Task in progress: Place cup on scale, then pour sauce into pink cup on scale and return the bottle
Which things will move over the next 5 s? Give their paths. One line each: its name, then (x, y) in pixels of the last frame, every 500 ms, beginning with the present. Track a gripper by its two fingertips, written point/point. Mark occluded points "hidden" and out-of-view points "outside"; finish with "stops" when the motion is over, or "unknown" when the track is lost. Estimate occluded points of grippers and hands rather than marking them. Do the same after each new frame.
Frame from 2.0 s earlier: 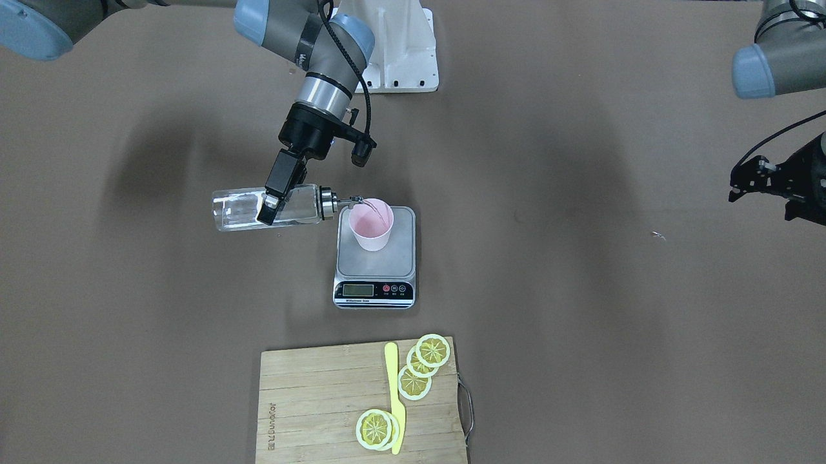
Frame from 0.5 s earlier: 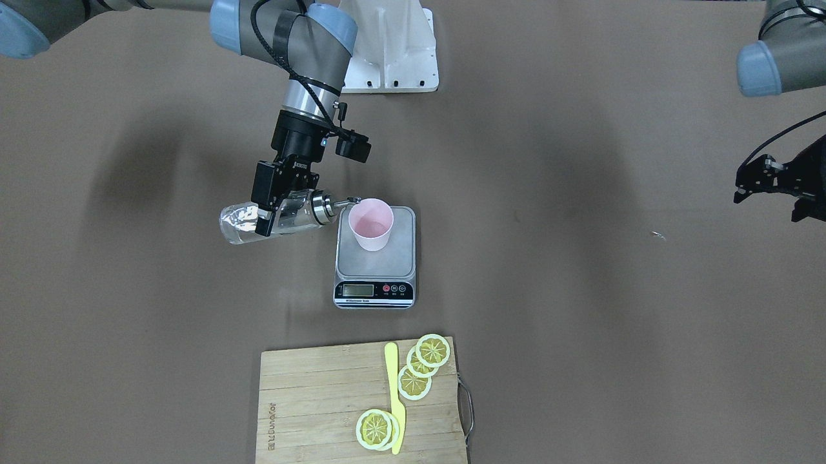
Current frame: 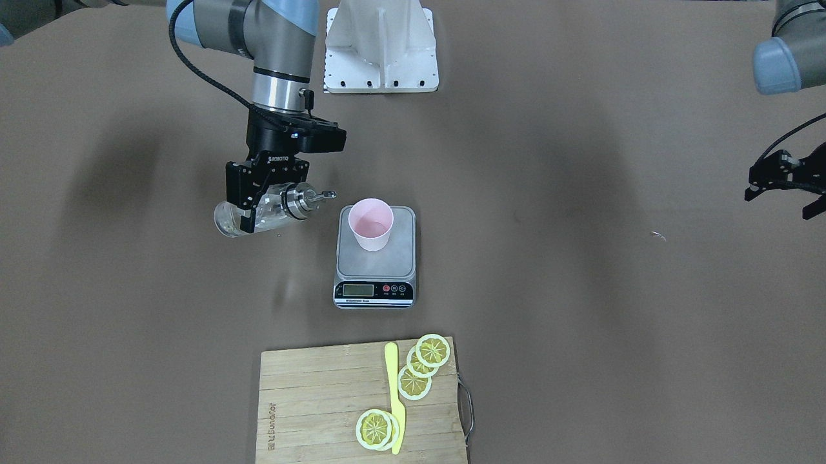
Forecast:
clear glass bottle with metal spout: (267, 210) (243, 198) (219, 189) (195, 185) (181, 187) (171, 192) (161, 196) (159, 203) (159, 208) (159, 212) (161, 216)
robot's left gripper: (802, 215)/(748, 198) (806, 218)/(752, 199) (811, 222)/(754, 202) (812, 223)/(755, 202) (812, 223)/(755, 203) (812, 222)/(755, 202) (819, 223)/(759, 203) stops
robot's right gripper: (280, 226)/(249, 232) (256, 212)/(218, 221) (238, 207)/(198, 216) (220, 200)/(179, 211) (203, 196)/(162, 208) (193, 205)/(154, 218) (189, 208)/(150, 221) (187, 214)/(148, 226) (184, 223)/(146, 236) (186, 226)/(149, 239) (188, 230)/(152, 243)

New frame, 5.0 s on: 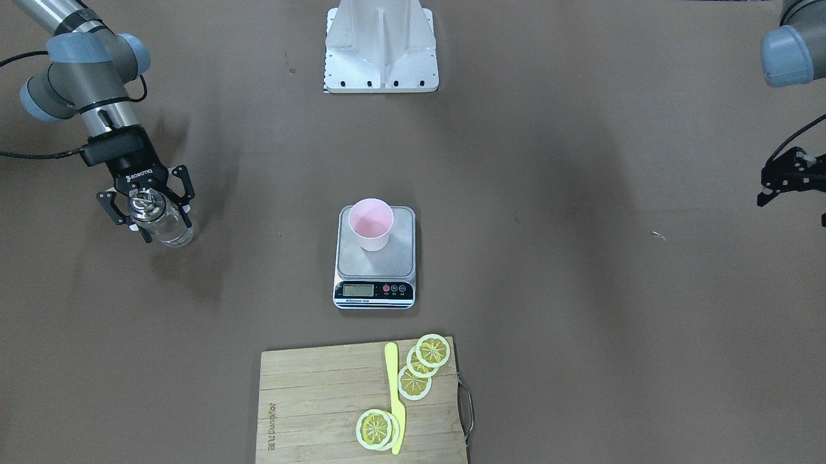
robot's right gripper: (188, 230)/(152, 243) (188, 230)/(152, 244) (186, 233)/(150, 246) (189, 231)/(151, 245) (188, 228)/(149, 243) (181, 227)/(142, 241) (177, 225)/(137, 240) (181, 220)/(131, 238) (181, 216)/(130, 235) (178, 209)/(129, 229) (177, 204)/(128, 223)

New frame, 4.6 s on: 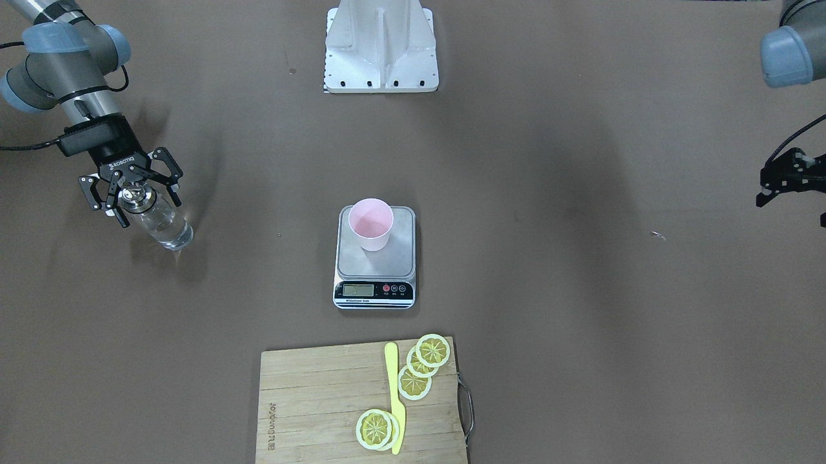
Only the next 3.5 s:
robot's left gripper: (819, 223)/(760, 204) (819, 223)/(760, 204) (819, 223)/(760, 204) (819, 223)/(760, 204) (819, 222)/(760, 203) outside/(779, 201) outside outside
robot's right gripper: (179, 208)/(130, 228) (173, 201)/(125, 220) (151, 182)/(102, 200) (115, 177)/(65, 193) (45, 194)/outside outside outside outside

